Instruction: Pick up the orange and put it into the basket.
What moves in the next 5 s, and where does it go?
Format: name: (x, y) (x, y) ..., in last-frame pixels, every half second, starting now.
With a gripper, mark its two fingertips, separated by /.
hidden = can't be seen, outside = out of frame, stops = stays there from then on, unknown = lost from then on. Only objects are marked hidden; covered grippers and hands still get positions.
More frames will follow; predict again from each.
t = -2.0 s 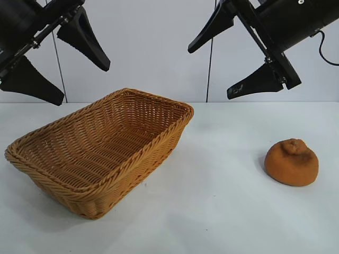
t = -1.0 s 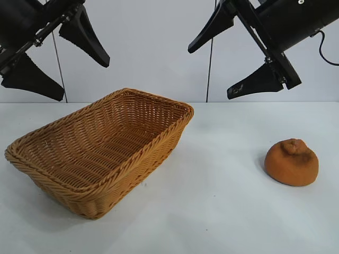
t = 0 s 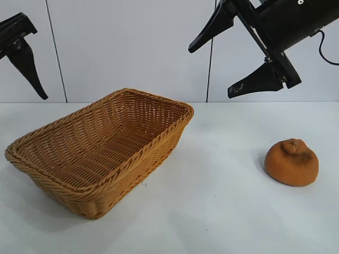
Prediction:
brown wicker basket: (100, 151) (100, 151) (100, 151) (109, 137) (125, 118) (150, 145) (149, 141) (149, 151) (149, 158) stops
left gripper: (46, 98)/(0, 130) (57, 140)/(1, 182) (74, 174)/(29, 212) (61, 161)/(38, 174) (55, 132)/(39, 130) (78, 147)/(61, 142) (80, 144)/(63, 138) (87, 144)/(61, 146) (99, 135)/(56, 147) (73, 78)/(31, 88) (32, 62)/(0, 71)

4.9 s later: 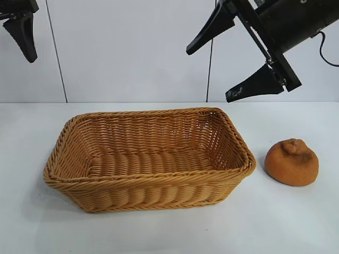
orange with a knobby top: (291, 162) (291, 162) (291, 162) (291, 162) (291, 162) (291, 162) (290, 163) (293, 147) (299, 93) (286, 61) (180, 68)
right gripper: (188, 52)/(227, 97) (188, 53)/(227, 98) (188, 53)/(227, 98) (195, 53)/(235, 95) (254, 59)/(298, 80) (297, 69)/(338, 77) (282, 140)/(328, 152) (289, 147)/(315, 146) (297, 92)/(318, 86) (284, 60)/(302, 52) (179, 69)/(198, 58)

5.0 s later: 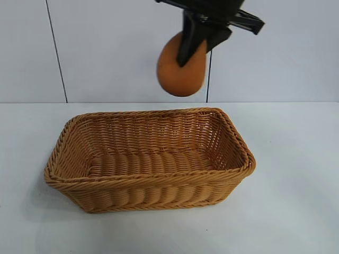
orange with a knobby top: (182, 65) (158, 112) (148, 151) (152, 156) stops
right gripper: (181, 66)/(200, 54) (156, 114)/(173, 103) (147, 154)/(161, 143) (128, 159)/(176, 153) (129, 76)/(185, 76) (184, 53)/(237, 53) (264, 45)/(312, 46) (294, 62)/(338, 63) outside outside outside

